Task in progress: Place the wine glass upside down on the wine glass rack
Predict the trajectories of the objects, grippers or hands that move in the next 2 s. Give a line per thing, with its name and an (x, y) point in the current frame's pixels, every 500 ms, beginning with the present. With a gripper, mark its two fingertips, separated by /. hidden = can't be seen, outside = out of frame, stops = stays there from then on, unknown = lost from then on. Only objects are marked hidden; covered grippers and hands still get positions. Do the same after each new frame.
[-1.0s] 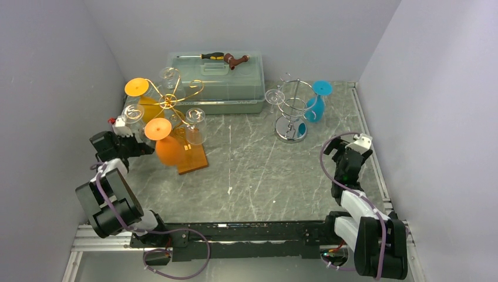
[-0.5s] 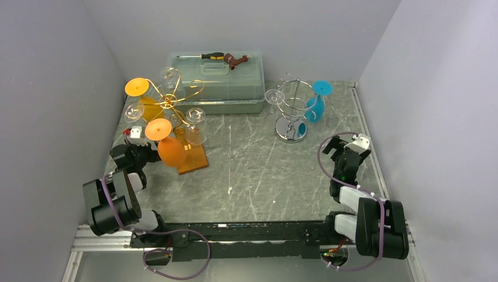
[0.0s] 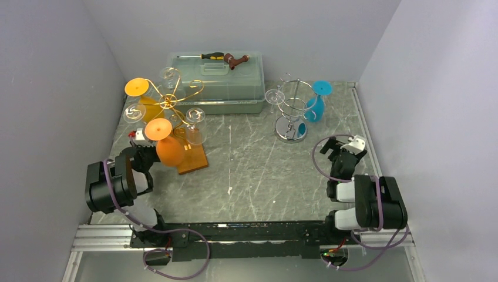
robot's right gripper: (329, 139)/(350, 148) (326, 134)/(347, 142) (320, 139)/(342, 143) (324, 142)/(346, 148) (322, 132)/(343, 137)

